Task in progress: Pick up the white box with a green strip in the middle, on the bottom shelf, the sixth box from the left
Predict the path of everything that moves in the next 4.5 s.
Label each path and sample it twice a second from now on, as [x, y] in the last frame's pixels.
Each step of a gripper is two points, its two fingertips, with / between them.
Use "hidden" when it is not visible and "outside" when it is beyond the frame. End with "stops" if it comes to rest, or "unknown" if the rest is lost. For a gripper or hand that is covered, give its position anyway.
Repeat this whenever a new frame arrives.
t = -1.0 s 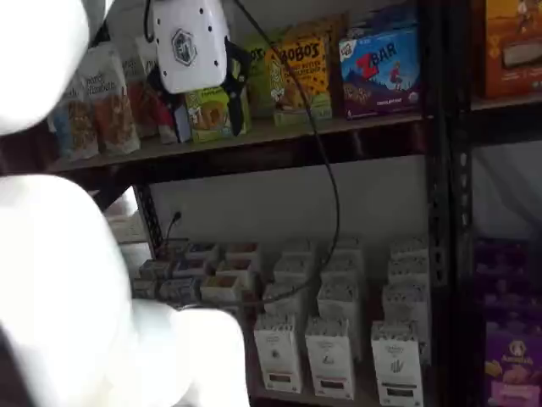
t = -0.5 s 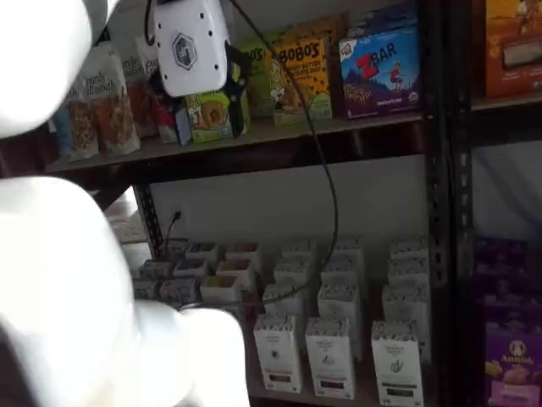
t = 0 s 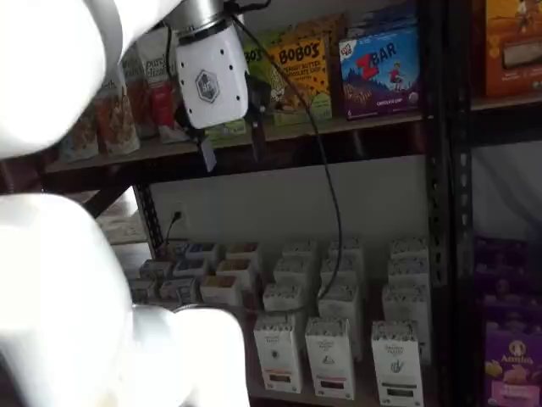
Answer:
gripper: [212, 163]/[258, 154] [230, 199]/[274, 192] [251, 245]/[293, 240] [269, 290]/[309, 286] [273, 316]/[313, 314] [286, 334]/[324, 330] [299, 336]/[336, 333] [309, 340]/[345, 338] [319, 341]/[354, 340] [327, 341]/[362, 340]

